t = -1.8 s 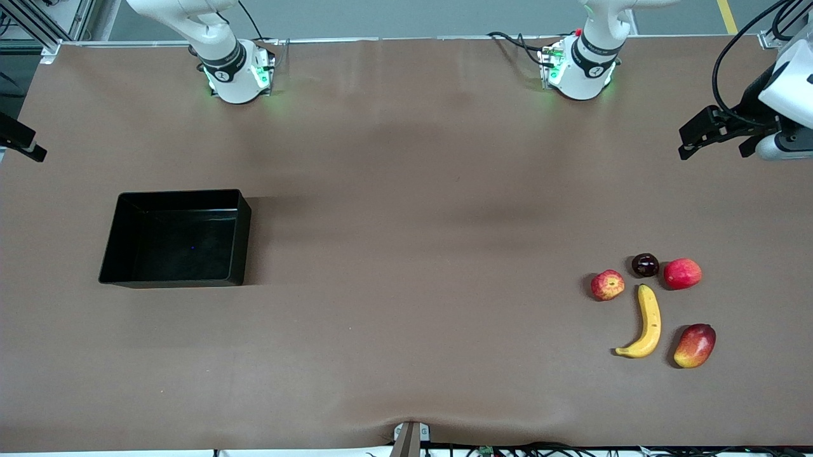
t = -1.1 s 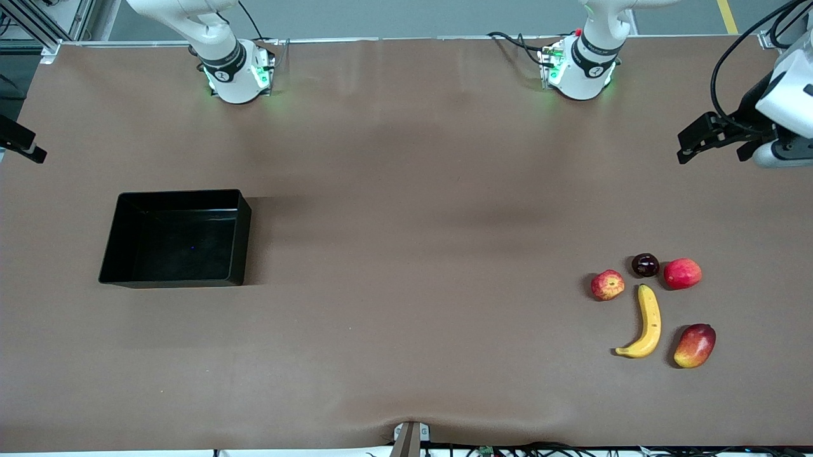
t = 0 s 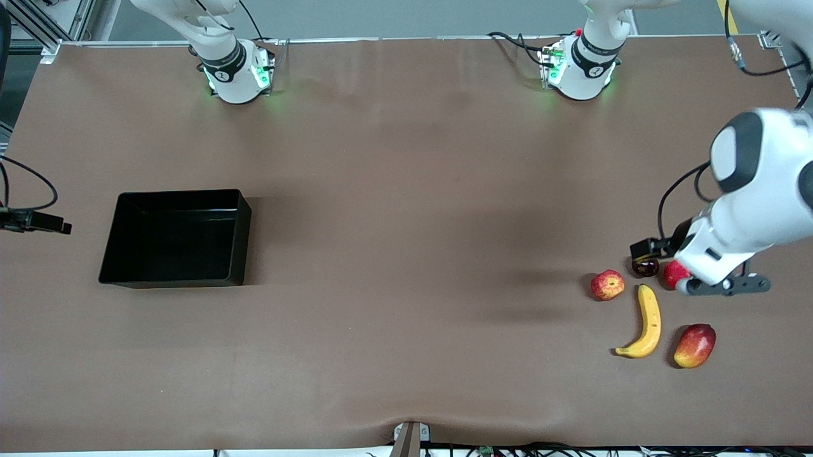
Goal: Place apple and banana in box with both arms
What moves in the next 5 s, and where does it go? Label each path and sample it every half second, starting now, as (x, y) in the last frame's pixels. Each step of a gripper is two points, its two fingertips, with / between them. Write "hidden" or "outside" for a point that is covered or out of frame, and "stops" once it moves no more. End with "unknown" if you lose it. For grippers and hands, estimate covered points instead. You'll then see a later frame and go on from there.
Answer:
black box: (177, 239) (177, 239) (177, 239) (177, 239) (177, 236) (209, 240) (287, 245) (377, 249) (418, 249) stops
red-yellow apple: (607, 284) (607, 284) (607, 284) (607, 284) (611, 287) (622, 281) (623, 274) (600, 269) (559, 260) hidden hidden
robot's left gripper: (636, 258)/(680, 256) (617, 285)/(655, 282) (598, 287)/(633, 284) (596, 288)/(627, 286) (598, 291)/(622, 289) (612, 285)/(637, 283) (611, 275)/(639, 274) (589, 273)/(617, 271) (549, 263)/(577, 259) (486, 244)/(513, 240) (446, 238)/(471, 235)
robot's right gripper: (23, 227)/(66, 229) (59, 237)/(96, 238) (84, 236)/(110, 236) (106, 236)/(118, 236) (113, 235)/(115, 235) (125, 241)/(127, 241) (211, 245)/(213, 245) (315, 242)/(317, 242) (356, 247)/(362, 247) (287, 258)/(320, 262) (180, 257)/(216, 265)

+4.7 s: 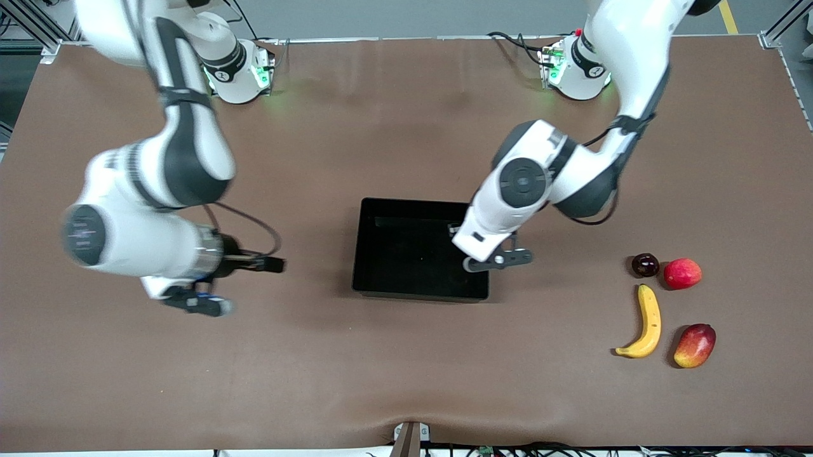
yellow banana: (644, 324) (644, 324) (644, 324) (644, 324) (644, 324) (644, 324) (644, 324) (645, 324) (648, 324) (634, 323) (593, 311)
robot's left gripper: (459, 239)/(485, 235) (442, 237)/(466, 234) (435, 238)/(458, 235) (429, 244)/(463, 238) (498, 276)/(535, 265) (591, 299)/(629, 291) (640, 314)/(679, 315) (643, 319)/(679, 322) (649, 321)/(664, 322) (635, 323)/(648, 325) (592, 306)/(606, 308)
robot's right gripper: (244, 260)/(281, 267) (138, 243)/(176, 250) (74, 212)/(116, 219) (37, 196)/(84, 196) (3, 179)/(55, 179) (1, 170)/(55, 167) (18, 166)/(72, 160) (25, 158)/(78, 153) (73, 138)/(117, 128) (49, 127)/(93, 116) (10, 168)/(59, 165)

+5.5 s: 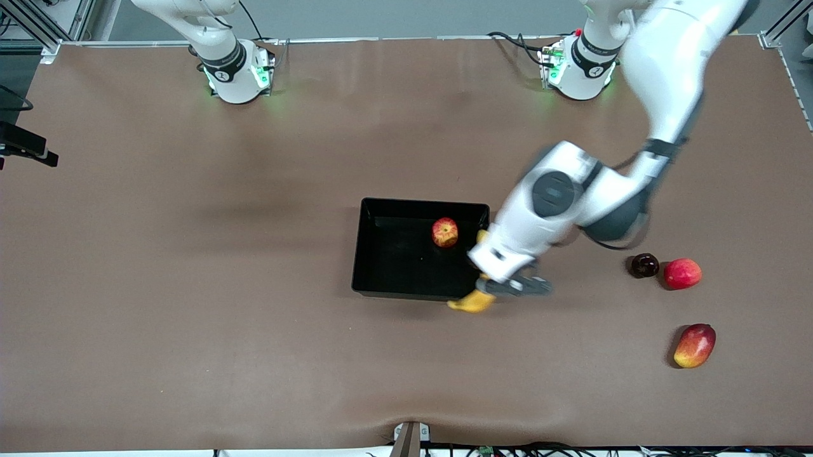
yellow banana: (480, 275) (419, 248) (403, 248) stops
robot's left gripper: (481, 269)/(495, 269) (423, 240)/(436, 240) (403, 243)/(415, 243) (402, 251)/(422, 251) (469, 273)/(511, 270) (586, 250)/(636, 241) (636, 207)/(693, 199) (657, 180)/(714, 176) (661, 178)/(717, 173) (658, 176)/(713, 172) (656, 173)/(711, 169)
robot's right gripper: (3, 164)/(55, 161) outside/(52, 154) (7, 160)/(65, 154) (4, 160)/(62, 155) (3, 159)/(61, 154) (4, 161)/(62, 155) (12, 164)/(71, 157) stops

